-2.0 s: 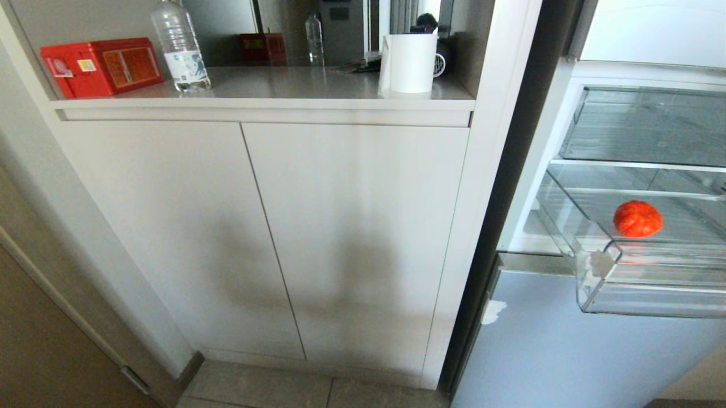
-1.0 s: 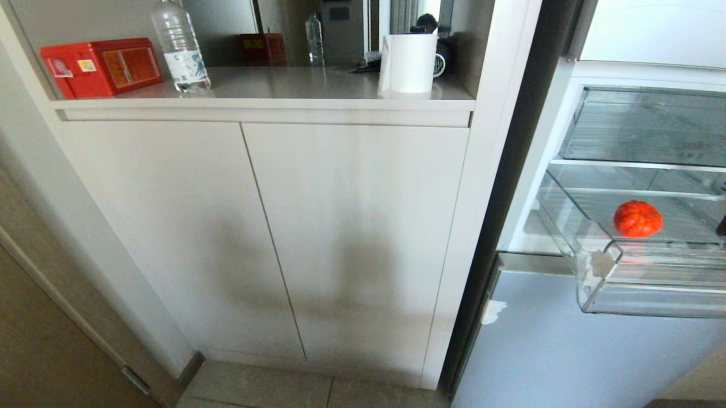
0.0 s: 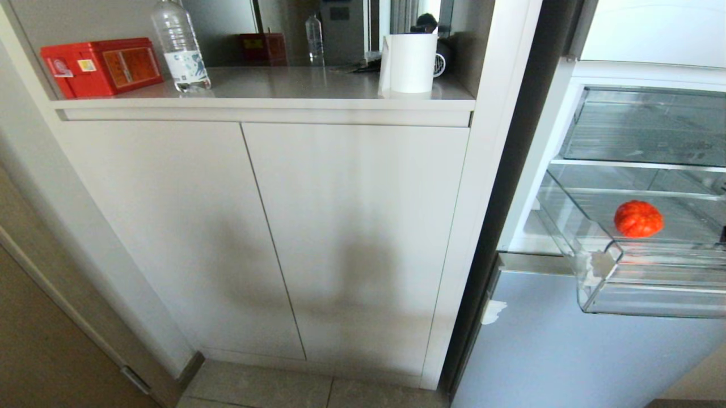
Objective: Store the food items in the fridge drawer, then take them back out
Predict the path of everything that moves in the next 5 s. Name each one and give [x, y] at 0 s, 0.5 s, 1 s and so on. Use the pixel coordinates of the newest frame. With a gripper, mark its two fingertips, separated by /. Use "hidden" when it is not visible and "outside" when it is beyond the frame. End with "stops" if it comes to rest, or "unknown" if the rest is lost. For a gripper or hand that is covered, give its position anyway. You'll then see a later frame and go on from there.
small orange pumpkin: [638, 219] [639, 220] [641, 221] [642, 222] [642, 222] [642, 222] [642, 222] [641, 222] [610, 216] [500, 195] [456, 188]
clear plastic fridge drawer: [665, 236] [666, 237] [668, 238] [669, 239] [669, 239] [669, 239] [669, 239] [669, 239] [639, 233] [534, 211] [491, 203]
robot's right gripper: [723, 241]/outside outside outside outside outside [725, 241]/outside [710, 202]/outside outside outside outside outside

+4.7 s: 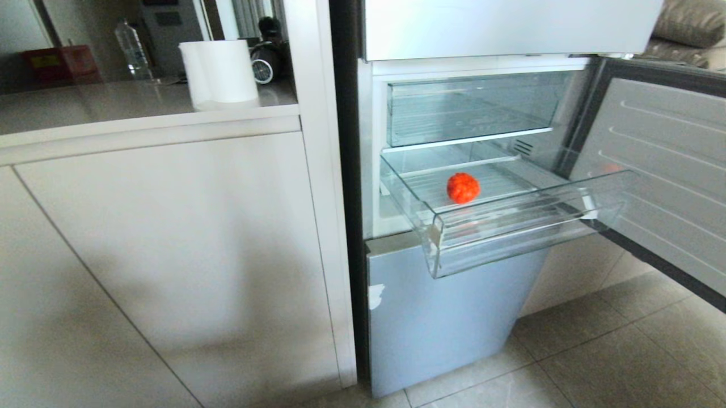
small orange pumpkin: [463, 188] [452, 187] [441, 187] [432, 186] stops
clear plastic fridge drawer: [499, 204] [487, 203] [475, 202] [465, 202] stops

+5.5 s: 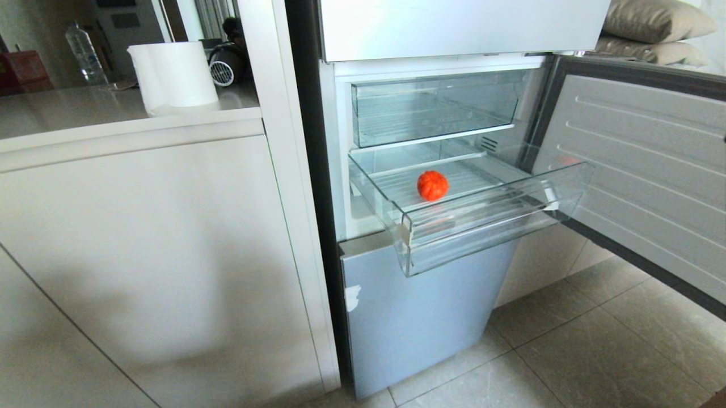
small orange pumpkin: [432, 186] [432, 186] [440, 187] [495, 195] [551, 203] [588, 209] stops
clear plastic fridge drawer: [465, 202] [465, 202] [473, 203] [532, 212] [590, 221] [630, 227] stops
robot's right gripper: outside [601, 124]/[602, 124] [572, 151]/[573, 152] [579, 151]/[580, 152] [618, 151]/[620, 151] [655, 173]/[657, 173] [602, 167]/[633, 168] [570, 181]/[613, 182] [559, 196]/[605, 198] [559, 203]/[606, 206] [566, 204]/[600, 207]

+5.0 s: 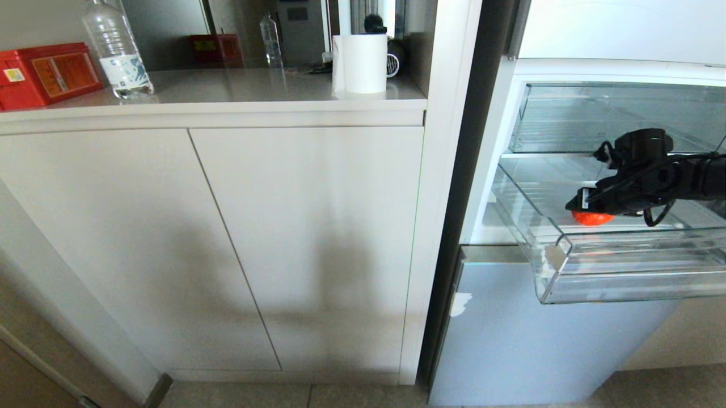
small orange pumpkin: [592, 209] [623, 178] [693, 167] hidden hidden hidden hidden hidden hidden hidden hidden
clear plastic fridge drawer: [630, 227] [630, 227] [630, 227] [540, 211] [442, 203] [338, 201] [331, 201] stops
robot's right gripper: [566, 204]/[600, 207] [591, 169]/[630, 175] [653, 155]/[706, 163] outside outside outside outside outside outside outside outside

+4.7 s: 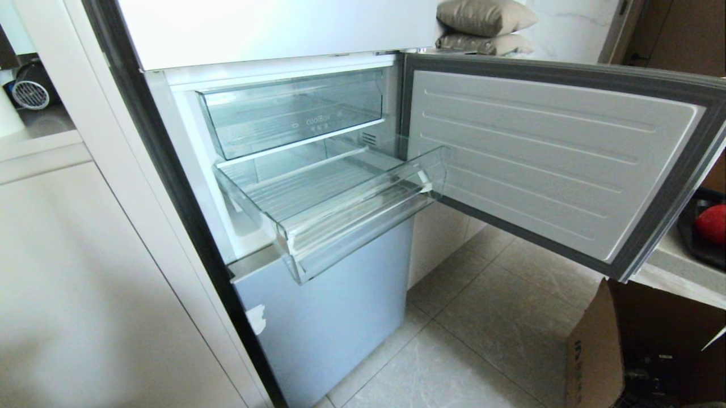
clear plastic fridge drawer: [331, 201] [331, 201] [331, 201] [331, 201] [331, 201] [327, 197] [321, 192] [321, 192] [321, 192] [318, 193] [369, 192]
robot's right gripper: outside outside [686, 172]/[687, 173] [548, 206]/[549, 206] [455, 204]/[455, 204] [415, 198]/[416, 198] [402, 184]/[403, 184] [430, 179]/[431, 179] [532, 243]/[533, 243] [575, 266]/[576, 266] [576, 277]/[577, 277]

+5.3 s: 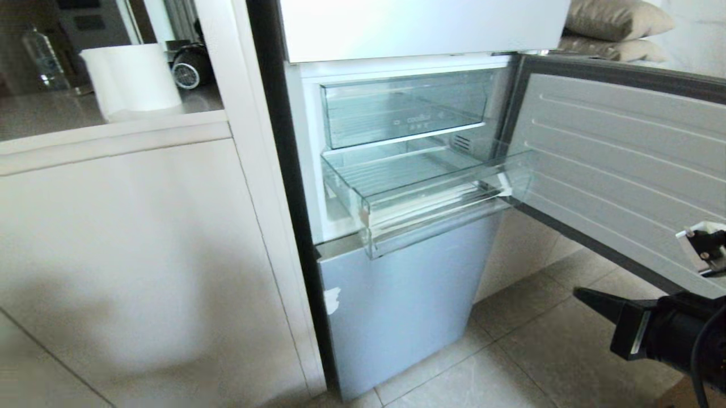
clear plastic fridge drawer: [422, 190] [535, 199] [563, 204] [543, 183] [532, 175] stops
robot's right gripper: [576, 287]/[577, 287] [554, 283]/[556, 283] [506, 249]/[507, 249] [482, 212]/[483, 212] [469, 192]/[469, 193] [486, 200]/[487, 200] [579, 218]/[580, 219] [686, 253]/[688, 254] [725, 329]/outside outside outside

